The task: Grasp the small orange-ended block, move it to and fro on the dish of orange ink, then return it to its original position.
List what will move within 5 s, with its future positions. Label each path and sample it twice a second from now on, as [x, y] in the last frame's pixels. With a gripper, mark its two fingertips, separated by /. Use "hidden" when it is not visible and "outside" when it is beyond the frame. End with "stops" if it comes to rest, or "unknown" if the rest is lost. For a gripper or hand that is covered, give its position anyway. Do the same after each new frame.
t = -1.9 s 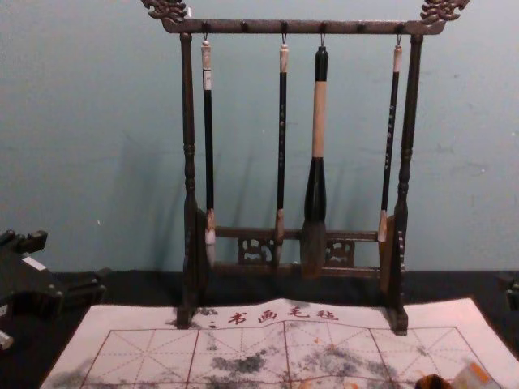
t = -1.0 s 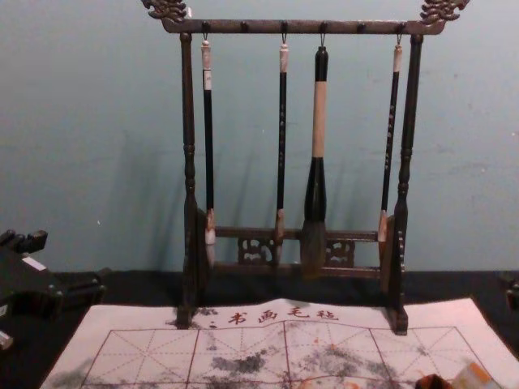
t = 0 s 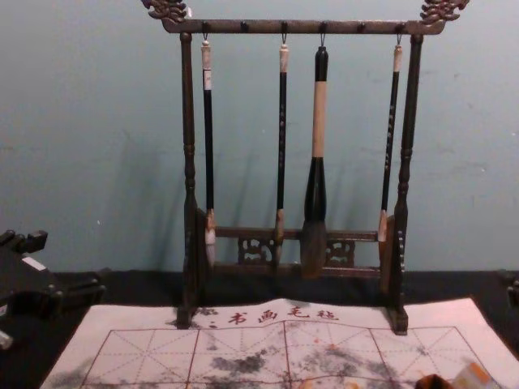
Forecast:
robot's right gripper: [505, 275]/outside [516, 271]/outside [493, 313]/outside [451, 366]/[504, 327] [447, 387]/[500, 352] [449, 386]/[501, 355] outside/[505, 361] outside/[506, 362] outside/[502, 362] [468, 382]/[491, 368] [481, 378]/[487, 375]

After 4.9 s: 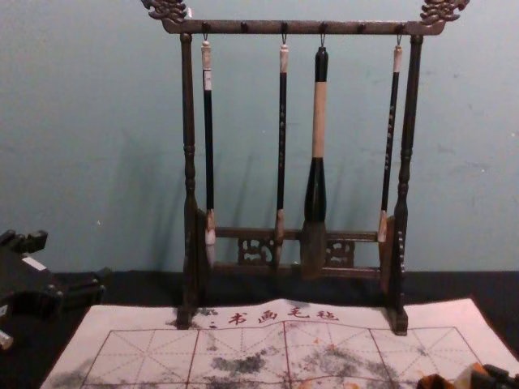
small orange-ended block: [468, 381] [468, 381] [468, 381] [469, 361] [470, 342] [462, 328] [420, 337] [378, 346] [348, 363] [327, 378] [312, 381]
robot's right gripper: [481, 378]/[487, 375] [481, 378]/[487, 375] [481, 378]/[487, 375] [477, 366]/[483, 363] [487, 337]/[493, 333] [494, 300]/[500, 297] [429, 293]/[434, 289] [389, 314]/[393, 308] [361, 344]/[363, 336] [336, 364]/[338, 356] [317, 372]/[319, 364]

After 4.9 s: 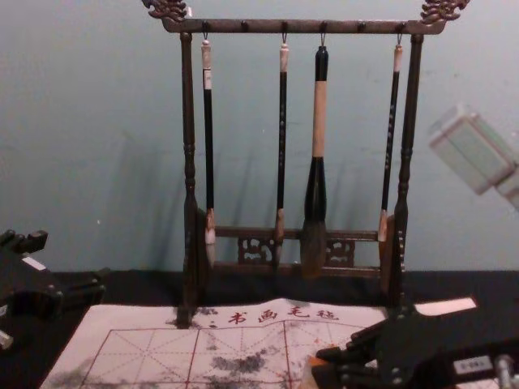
small orange-ended block: [312, 382] [310, 380] [312, 378] [323, 380] [309, 384] [306, 383] [318, 380] [331, 377] [311, 380] [296, 380] [311, 378]
robot's right gripper: [319, 371]/[322, 363] [310, 374]/[313, 366] [320, 360]/[322, 352] [335, 366]/[338, 359] [318, 383]/[321, 374] [298, 378]/[301, 370] [314, 352]/[317, 345] [338, 359]/[341, 351] [323, 377]/[326, 369] [302, 365]/[305, 357] [321, 354]/[324, 347]

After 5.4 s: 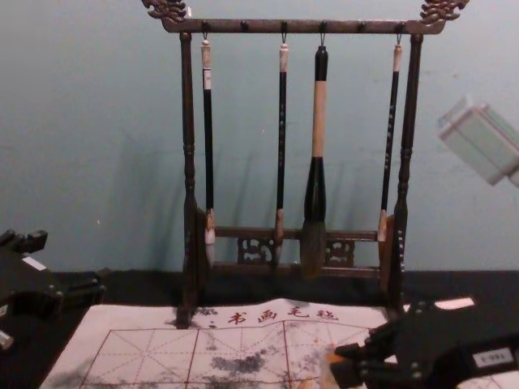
small orange-ended block: [330, 381] [332, 380] [334, 379] [332, 378] [313, 379] [315, 369] [352, 328] [421, 335] [477, 343] [477, 354] [466, 359]
robot's right gripper: [338, 368]/[340, 360] [311, 377]/[313, 368] [319, 358]/[322, 350] [343, 366]/[345, 358] [319, 369]/[322, 361] [321, 348]/[323, 340] [365, 301]/[367, 295] [449, 287]/[452, 280] [495, 319]/[498, 313] [493, 328]/[496, 322] [481, 330]/[484, 324]

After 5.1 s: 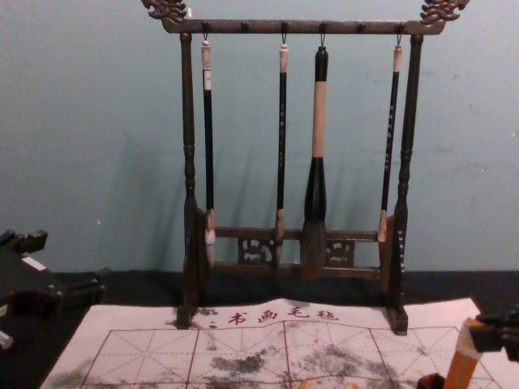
small orange-ended block: [464, 360] [455, 370] [450, 381] [449, 381] [449, 381] [454, 379] [461, 380] stops
robot's right gripper: [478, 332]/[481, 326] [466, 349]/[469, 343] [459, 368]/[462, 362] [459, 369]/[462, 363] [459, 369]/[463, 362] [453, 373]/[462, 357] [445, 387]/[466, 346] outside/[470, 341] [446, 295]/[487, 253] [517, 283]/outside [517, 337]/outside

